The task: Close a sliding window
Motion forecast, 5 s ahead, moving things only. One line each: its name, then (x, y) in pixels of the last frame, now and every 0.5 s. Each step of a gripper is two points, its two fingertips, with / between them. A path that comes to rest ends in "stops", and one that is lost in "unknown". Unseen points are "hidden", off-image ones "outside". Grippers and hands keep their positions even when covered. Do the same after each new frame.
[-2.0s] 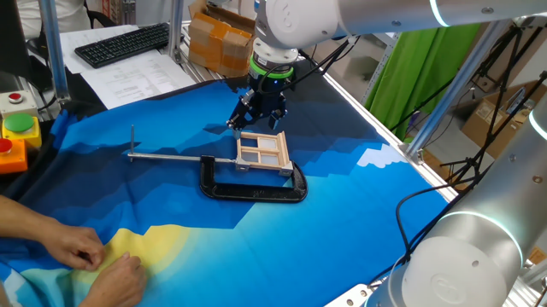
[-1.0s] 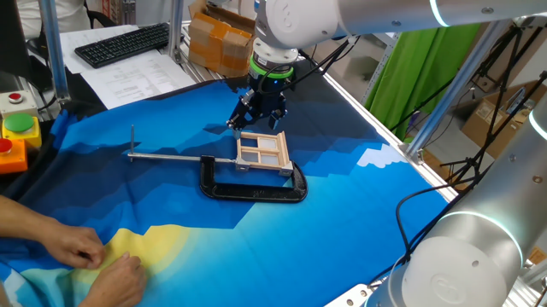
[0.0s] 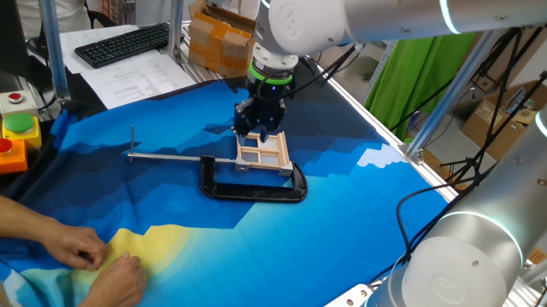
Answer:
gripper: (240, 144)/(260, 141) (248, 145)/(250, 145) (249, 146)/(249, 146) (249, 150)/(249, 150) (244, 138)/(244, 138) (262, 134)/(262, 134) (275, 137)/(275, 137) (276, 131)/(276, 131) (276, 133)/(276, 133) stops

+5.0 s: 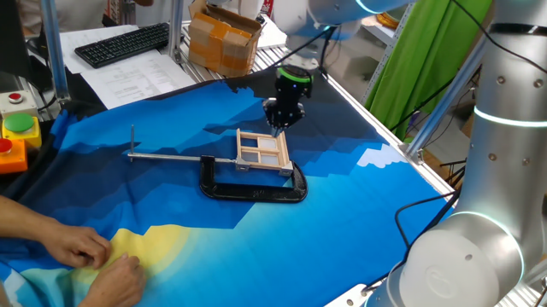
gripper: (274, 135)/(274, 135) (272, 135)/(272, 135) (267, 140)/(267, 140) (264, 142)/(264, 142) (266, 138)/(266, 138) (264, 141)/(264, 141) stops

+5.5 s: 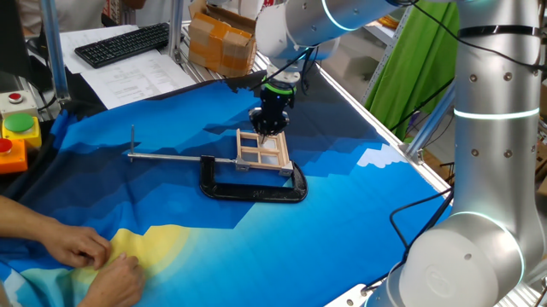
wood-framed sliding window pane: (268, 144) (267, 144) (267, 144) (266, 144) (264, 143) (262, 143) (259, 143) (256, 142) stops
gripper: (261, 142)/(261, 142) (262, 141)/(262, 141) (262, 142)/(262, 142) (260, 143)/(260, 143) (258, 143)/(258, 143) (256, 143)/(256, 143) (253, 143)/(253, 143) (248, 144)/(248, 144) (247, 143)/(247, 143) (252, 142)/(252, 142) (251, 143)/(251, 143)

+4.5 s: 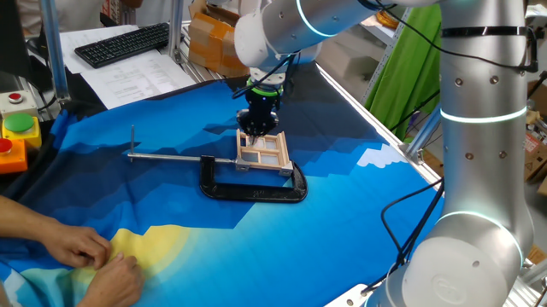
gripper: (252, 142)/(252, 142) (251, 143)/(251, 143) (250, 143)/(250, 143) (244, 143)/(244, 143) (243, 138)/(243, 138) (244, 135)/(244, 135) (253, 132)/(253, 132) (261, 135)/(261, 135) (259, 140)/(259, 140) (261, 142)/(261, 142) (261, 144)/(261, 144)

